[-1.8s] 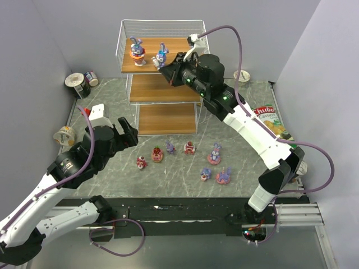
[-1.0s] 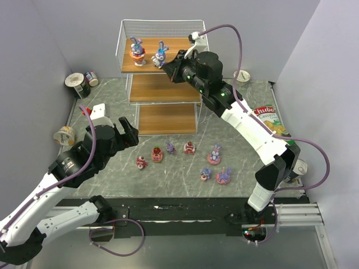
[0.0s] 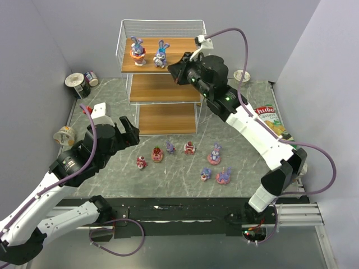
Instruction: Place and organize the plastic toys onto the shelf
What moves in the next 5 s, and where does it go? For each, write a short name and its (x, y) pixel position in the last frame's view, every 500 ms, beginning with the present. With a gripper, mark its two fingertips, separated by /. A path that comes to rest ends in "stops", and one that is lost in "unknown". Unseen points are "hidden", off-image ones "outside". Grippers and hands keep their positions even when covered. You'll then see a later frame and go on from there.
small purple sitting bunny toy: (171, 147) (171, 147) (171, 147) (171, 147) (171, 147) (171, 147) (168, 148) (163, 129) (161, 128) (159, 124) hidden
robot's left gripper: (117, 135)/(137, 130) (129, 136)/(149, 133) (153, 138)/(170, 140) (160, 145)/(176, 145) (164, 142)/(177, 144) (168, 144)/(174, 145) (167, 143)/(172, 143) (160, 122)/(165, 121) (157, 123)/(161, 120) (155, 120)/(159, 116) (153, 121)/(158, 117)
robot's right gripper: (169, 67)/(169, 67) (189, 92)/(201, 90) (196, 137)/(212, 137) (196, 143)/(212, 144) (197, 145)/(214, 146) (198, 144)/(214, 146) (198, 144)/(214, 145) (175, 146)/(191, 140) (162, 132)/(179, 123) (154, 126)/(168, 116) (151, 125)/(162, 117)

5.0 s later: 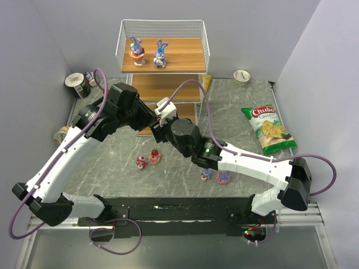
small purple sitting bunny toy: hidden hidden hidden (176, 94) (186, 67) (183, 59) (183, 56) (184, 55) (187, 55) stops
robot's left gripper: (153, 121)/(158, 117) (153, 119)/(157, 115) (146, 122)/(156, 113) (131, 125)/(146, 116) (127, 128)/(145, 121) (131, 128)/(149, 123) (135, 128)/(152, 123) stops
robot's right gripper: (151, 125)/(162, 117) (151, 122)/(159, 117) (154, 122)/(162, 117) (164, 107)/(172, 103) (183, 62)/(193, 59) (175, 58)/(184, 56) (176, 54)/(185, 52) (177, 55)/(186, 53) (181, 53)/(190, 52) stops

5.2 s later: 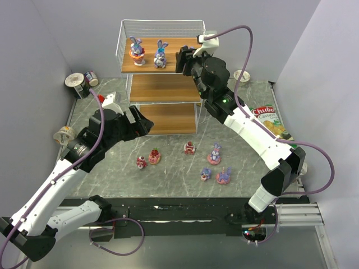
pink bear strawberry tart toy: (154, 156) (154, 156) (154, 156) (154, 156) (154, 156) (154, 156) (161, 157) (169, 157) hidden hidden hidden
robot's left gripper: (134, 128)/(152, 123) (134, 128)/(151, 123) (132, 128)/(149, 123) (131, 137)/(148, 130) (144, 147)/(161, 144) (149, 154)/(163, 153) (157, 154)/(165, 153) (159, 152)/(174, 148) (136, 139)/(153, 133) (118, 139)/(137, 137) (121, 140)/(140, 139)
robot's right gripper: (177, 53)/(193, 51) (177, 54)/(197, 51) (186, 54)/(208, 52) (203, 86)/(223, 83) (183, 149)/(199, 146) (182, 151)/(197, 148) (185, 155)/(202, 153) (182, 163)/(197, 159) (166, 169)/(182, 164) (164, 166)/(179, 161) (166, 162)/(176, 159)

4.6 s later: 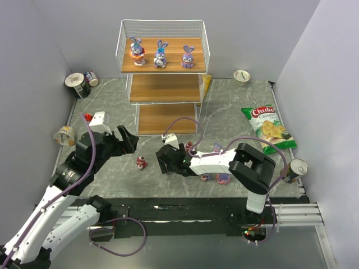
robot's right gripper: (164, 165)/(179, 160) (166, 162)/(176, 158) (166, 156)/(176, 152) (173, 117)/(185, 115) (177, 105)/(189, 103) (174, 100)/(186, 98) (174, 100)/(186, 98) (176, 98)/(187, 97) (177, 97)/(188, 96) stops

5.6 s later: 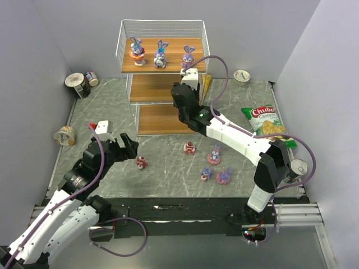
robot's left gripper: (118, 145)/(137, 143) (118, 145)/(137, 143) (118, 145)/(137, 143) (117, 153)/(135, 148) (131, 170)/(147, 162) (132, 166)/(149, 160) (135, 162)/(151, 157) (140, 164)/(156, 159) (131, 161)/(148, 154) (107, 151)/(123, 143) (107, 153)/(123, 146)
robot's right gripper: (180, 94)/(191, 94) (176, 97)/(192, 97) (174, 106)/(192, 104) (163, 134)/(182, 133) (155, 165)/(173, 163) (160, 170)/(177, 169) (164, 171)/(181, 170) (166, 171)/(182, 171) (160, 176)/(176, 173) (137, 176)/(154, 170) (135, 168)/(151, 165)

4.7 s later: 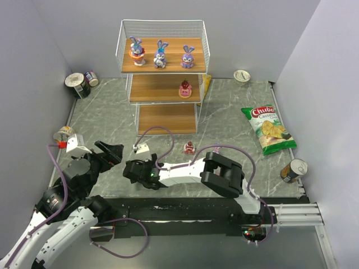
robot's right gripper: (135, 173)/(152, 168) (137, 165)/(153, 163) (143, 162)/(155, 158) (149, 160)/(156, 158) (153, 113)/(162, 111) (153, 91)/(162, 89) (157, 96)/(166, 93) (157, 91)/(166, 89) (161, 88)/(170, 86) (159, 89)/(168, 87) (159, 90)/(167, 89)

